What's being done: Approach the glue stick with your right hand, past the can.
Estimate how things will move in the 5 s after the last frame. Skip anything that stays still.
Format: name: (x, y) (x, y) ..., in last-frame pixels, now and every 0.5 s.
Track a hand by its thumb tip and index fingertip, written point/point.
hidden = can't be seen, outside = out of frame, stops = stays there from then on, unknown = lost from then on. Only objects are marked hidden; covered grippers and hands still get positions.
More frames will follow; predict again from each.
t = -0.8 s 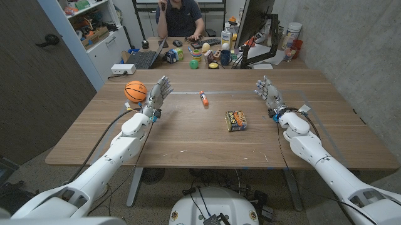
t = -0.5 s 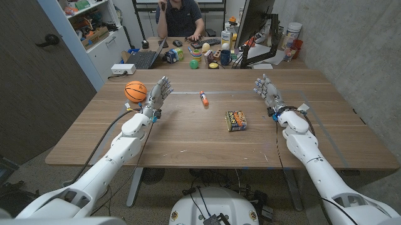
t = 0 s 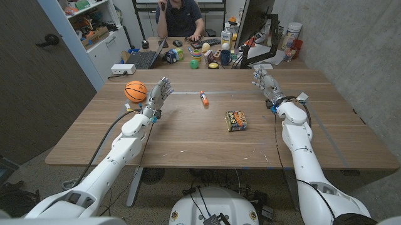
left robot hand: (162, 84)/(164, 77) (160, 86)/(163, 78) (159, 86)/(161, 79) (158, 87)/(160, 80) stops
right robot hand: (259, 75)/(260, 66) (246, 65)/(247, 54) (235, 57)/(234, 43) (219, 58)/(221, 43) (202, 61)/(207, 46) (199, 74)/(205, 54) (199, 83)/(204, 65) (196, 89)/(199, 72) (193, 96)/(194, 80) (192, 103)/(192, 89) (194, 106)/(193, 94)

